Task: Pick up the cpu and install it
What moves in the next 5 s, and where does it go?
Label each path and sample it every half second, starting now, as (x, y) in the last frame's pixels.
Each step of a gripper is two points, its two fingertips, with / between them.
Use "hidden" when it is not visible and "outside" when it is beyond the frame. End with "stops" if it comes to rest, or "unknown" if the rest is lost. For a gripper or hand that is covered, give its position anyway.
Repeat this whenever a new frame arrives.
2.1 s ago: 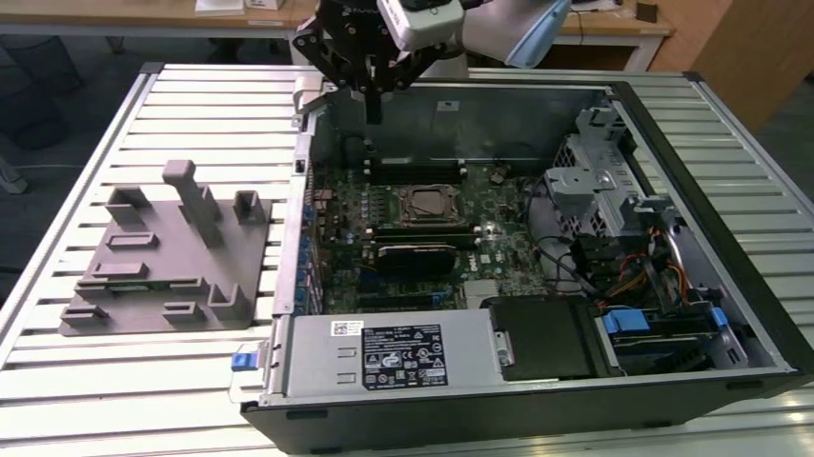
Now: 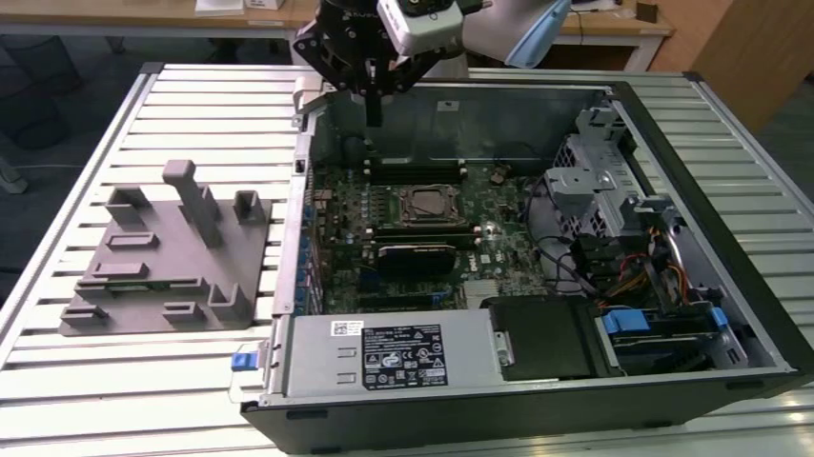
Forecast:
gripper: (375, 131)/(375, 131) (375, 132)/(375, 132) (375, 132)/(375, 132) (376, 134)/(375, 134) (376, 139)/(375, 139) (382, 143)/(381, 143) (390, 147)/(390, 147) (402, 152)/(401, 152) (402, 156)/(401, 156) (405, 161)/(404, 161) (412, 164)/(411, 164)

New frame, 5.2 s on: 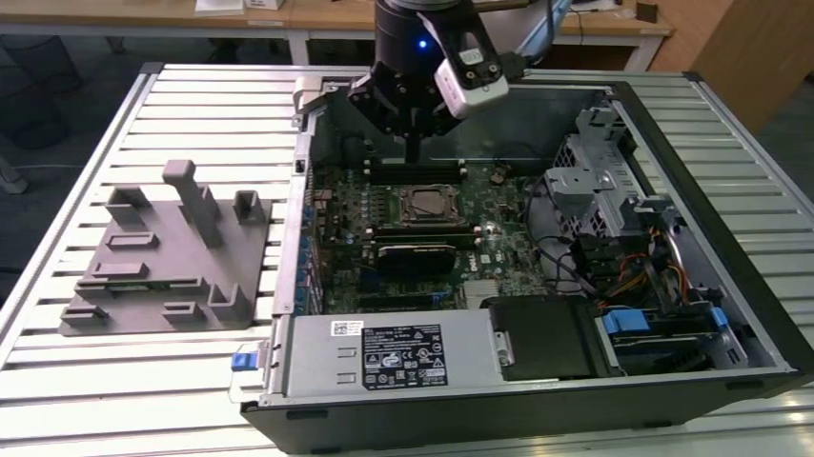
gripper: (411, 166)/(411, 166) (411, 169)/(411, 169) (411, 169)/(411, 169) (411, 170)/(411, 170) (411, 172)/(410, 172) (411, 177)/(410, 177) (415, 181)/(415, 181) (416, 193)/(416, 193) stops

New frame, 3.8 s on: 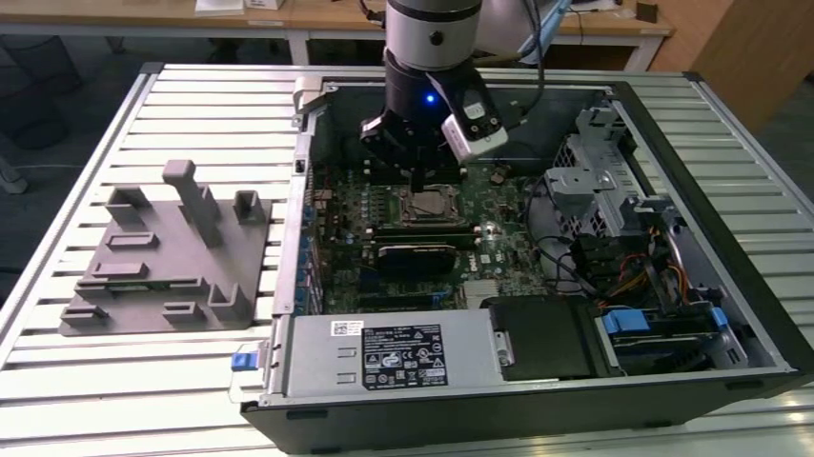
gripper: (416, 193)/(416, 193) (416, 193)/(416, 193) (416, 195)/(415, 195) (416, 198)/(416, 198) (418, 199)/(418, 199) (419, 202)/(418, 202) (419, 202)/(418, 202) (419, 203)/(419, 203) (420, 204)/(420, 204) stops

